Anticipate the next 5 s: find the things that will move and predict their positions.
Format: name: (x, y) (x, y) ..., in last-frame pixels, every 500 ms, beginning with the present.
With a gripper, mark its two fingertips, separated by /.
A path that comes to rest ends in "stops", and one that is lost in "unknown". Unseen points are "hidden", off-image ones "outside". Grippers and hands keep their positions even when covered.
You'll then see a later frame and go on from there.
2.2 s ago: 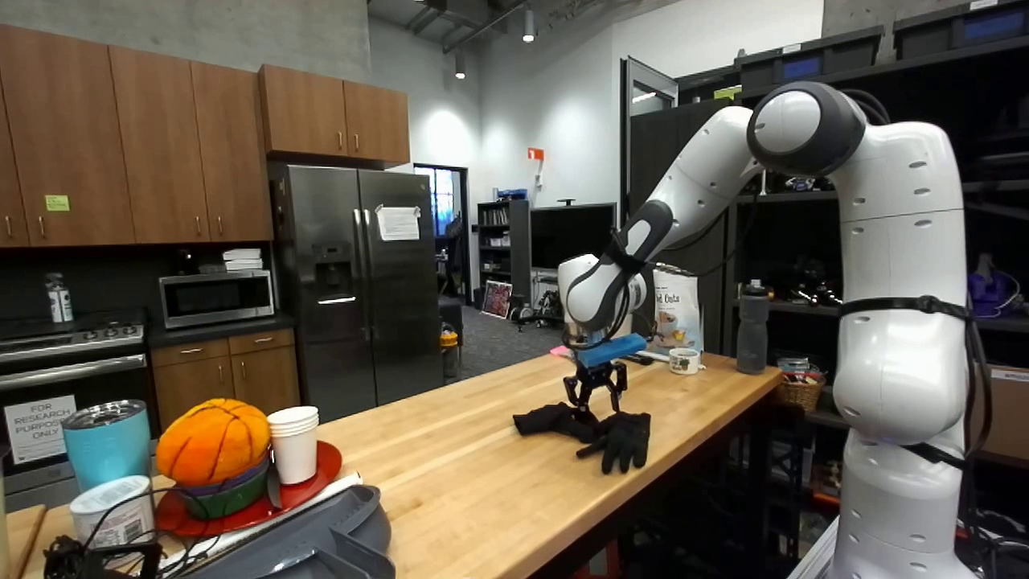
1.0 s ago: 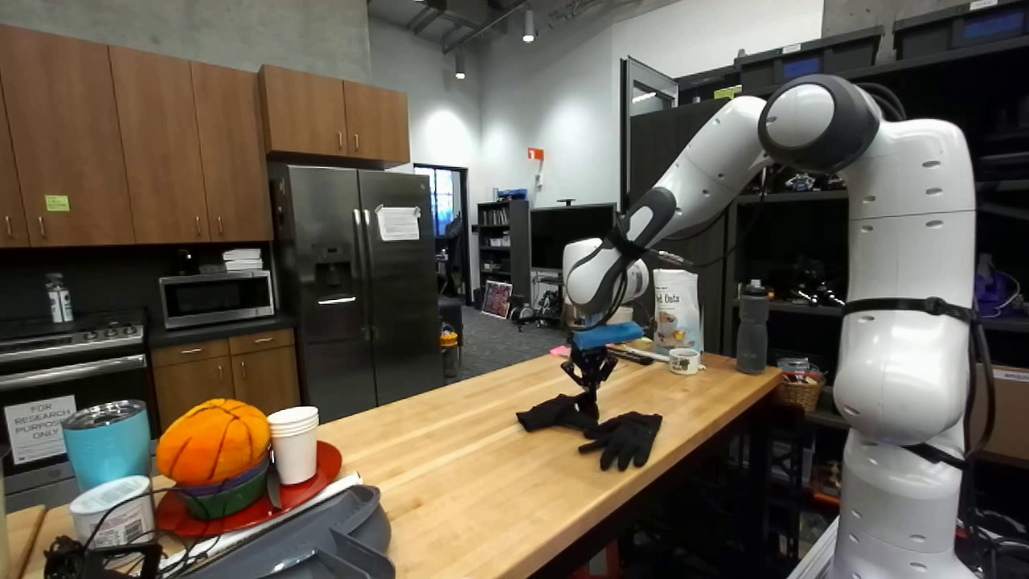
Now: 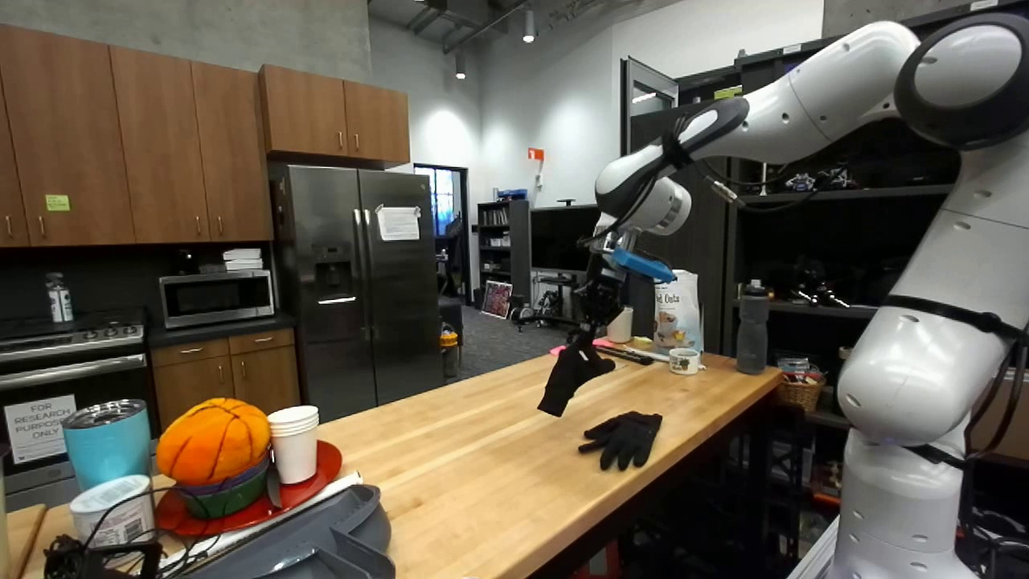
black glove: (572, 375) (593, 357) (590, 358) (586, 361) (582, 367) (582, 382) (582, 386) (582, 373) (583, 357) (584, 342) (589, 341)
gripper: (586, 346)/(585, 346) (604, 326)/(604, 325) (605, 309)/(604, 308) (594, 313)/(593, 312) (587, 331)/(586, 330) (585, 347)/(584, 347) (584, 351)/(583, 350) (589, 338)/(588, 338) (590, 321)/(589, 320) (590, 298)/(589, 297) (598, 299)/(597, 298)

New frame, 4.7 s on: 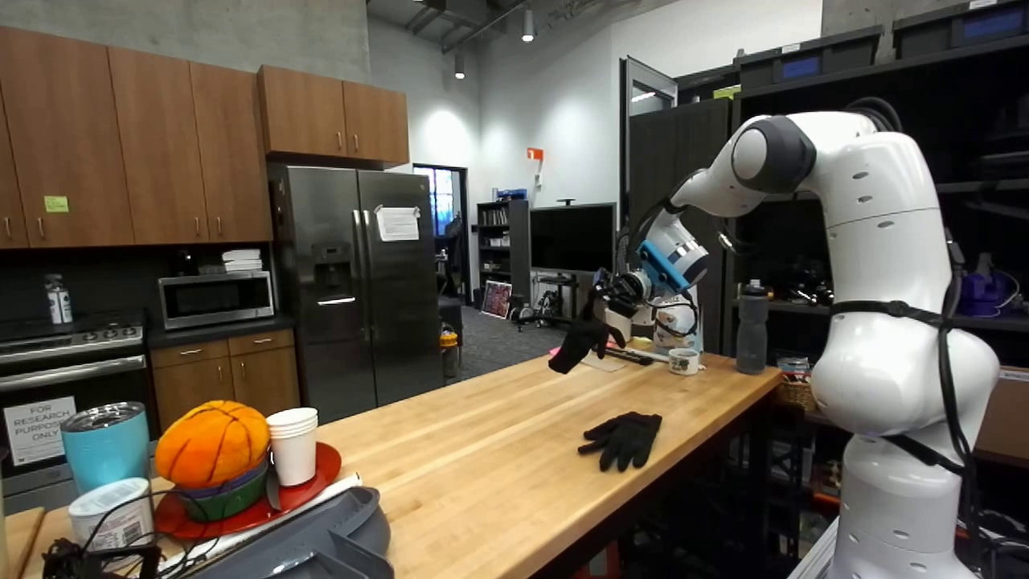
black glove: (584, 341) (593, 341) (590, 344) (576, 354) (564, 365) (576, 375) (605, 359) (622, 332) (641, 314) (657, 303) (665, 324)
gripper: (591, 298)/(591, 297) (604, 295)/(603, 294) (597, 297)/(596, 296) (580, 315)/(579, 314) (565, 334)/(564, 334) (584, 356)/(583, 356) (601, 341)/(601, 340) (617, 314)/(616, 314) (632, 292)/(632, 292) (647, 280)/(646, 280) (652, 290)/(651, 290)

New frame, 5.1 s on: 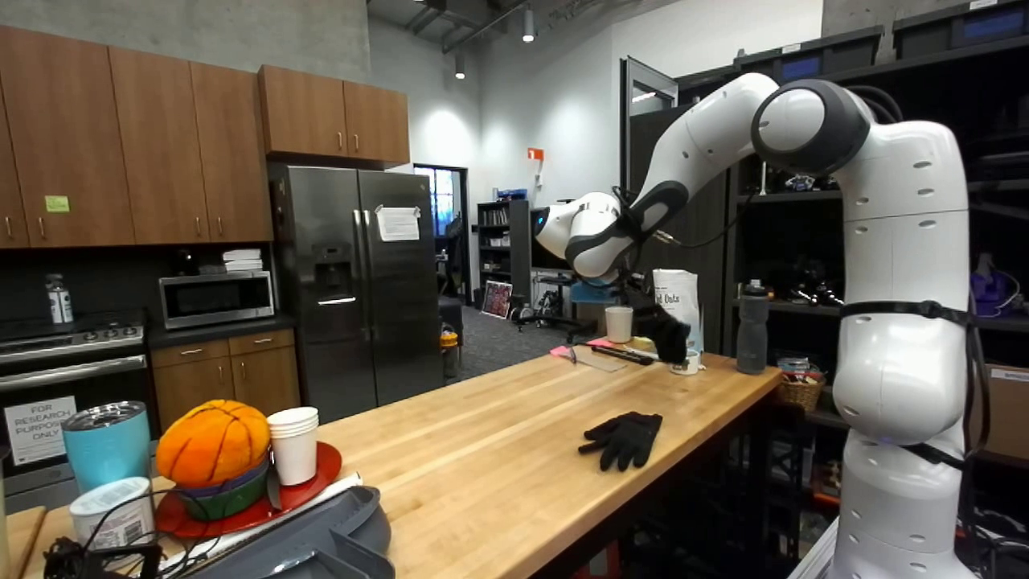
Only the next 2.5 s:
black glove: (666, 335) (655, 389) stops
gripper: (653, 294)/(649, 294) (656, 302)/(639, 302) (637, 316)/(609, 314) (622, 316)/(589, 311) (604, 324)/(569, 317) (590, 318)/(555, 314)

